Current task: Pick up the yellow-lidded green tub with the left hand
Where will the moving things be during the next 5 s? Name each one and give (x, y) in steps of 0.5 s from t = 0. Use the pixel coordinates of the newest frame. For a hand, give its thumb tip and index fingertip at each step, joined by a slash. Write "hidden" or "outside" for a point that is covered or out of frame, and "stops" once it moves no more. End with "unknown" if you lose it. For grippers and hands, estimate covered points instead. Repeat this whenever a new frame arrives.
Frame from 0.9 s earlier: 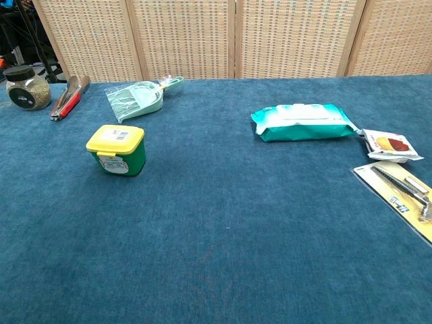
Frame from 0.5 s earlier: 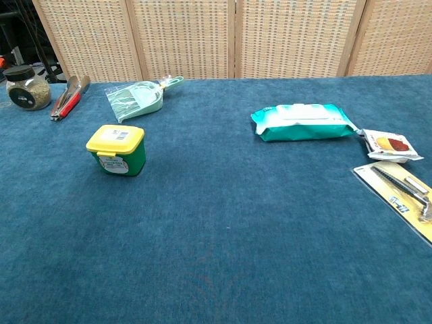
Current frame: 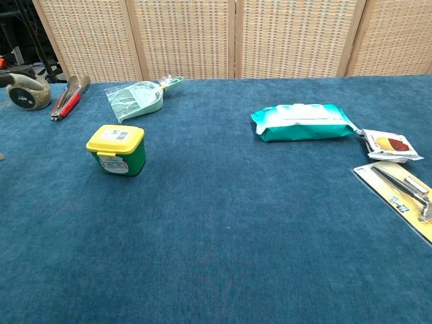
yellow-lidded green tub: (117, 151) (117, 151) (113, 153) (44, 137) (1, 159) (3, 167) (3, 173) (3, 173) (4, 171) (24, 152) (38, 163)
five-fingered robot hand: (4, 158)/(42, 88) (100, 169)/(136, 113) (113, 167)/(132, 131) (39, 152)/(67, 113) (0, 173)/(18, 136) (0, 179)/(28, 130) (3, 187)/(40, 134) (6, 191)/(39, 150) (6, 183)/(27, 152) (24, 157)/(34, 128) (35, 162)/(40, 136)

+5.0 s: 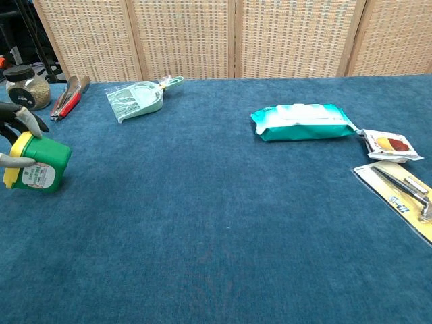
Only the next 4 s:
yellow-lidded green tub: (38, 163) (27, 166) (24, 168) (24, 168) (24, 169) (26, 169) (44, 150) (67, 140) (73, 156)
five-fingered robot hand: (35, 162)/(40, 136) (9, 168)/(31, 104) (17, 174)/(53, 110) (37, 189)/(77, 134) (36, 187)/(65, 149) (40, 182)/(55, 155) (58, 155)/(63, 130) (72, 138)/(67, 116) (76, 156)/(75, 131)

